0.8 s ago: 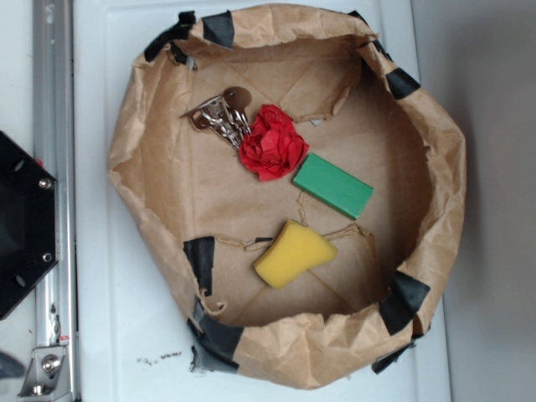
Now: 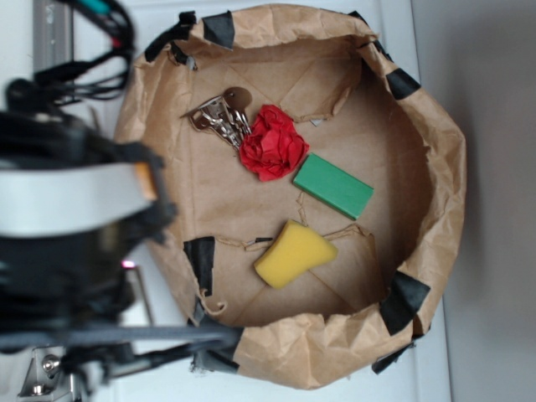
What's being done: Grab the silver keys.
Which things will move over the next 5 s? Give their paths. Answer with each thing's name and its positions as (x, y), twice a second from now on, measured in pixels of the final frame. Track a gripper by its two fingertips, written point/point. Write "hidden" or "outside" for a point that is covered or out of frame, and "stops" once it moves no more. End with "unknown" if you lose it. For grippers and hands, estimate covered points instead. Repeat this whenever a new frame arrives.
robot's right gripper: (90, 183)/(111, 302) (193, 153)/(224, 253) (233, 114)/(256, 208) (233, 114)/(257, 208) (238, 122)/(263, 206) (240, 125)/(275, 196) (224, 87)/(260, 160) (221, 64)/(255, 139) (216, 68)/(247, 142) (210, 71)/(237, 146) (211, 68)/(239, 142)

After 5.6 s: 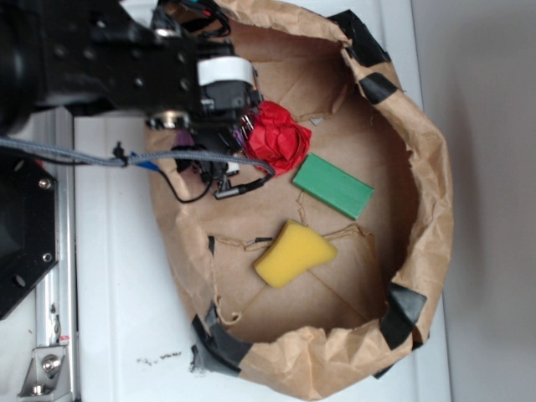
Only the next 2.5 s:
silver keys: (224, 116) (224, 116) (226, 118) (229, 117) (209, 128) (203, 128)
robot's right gripper: (201, 70)/(222, 139) (196, 83)/(207, 119) (200, 85)/(207, 104) (208, 86)/(215, 105) (187, 111)/(194, 133) (174, 116)/(181, 141)

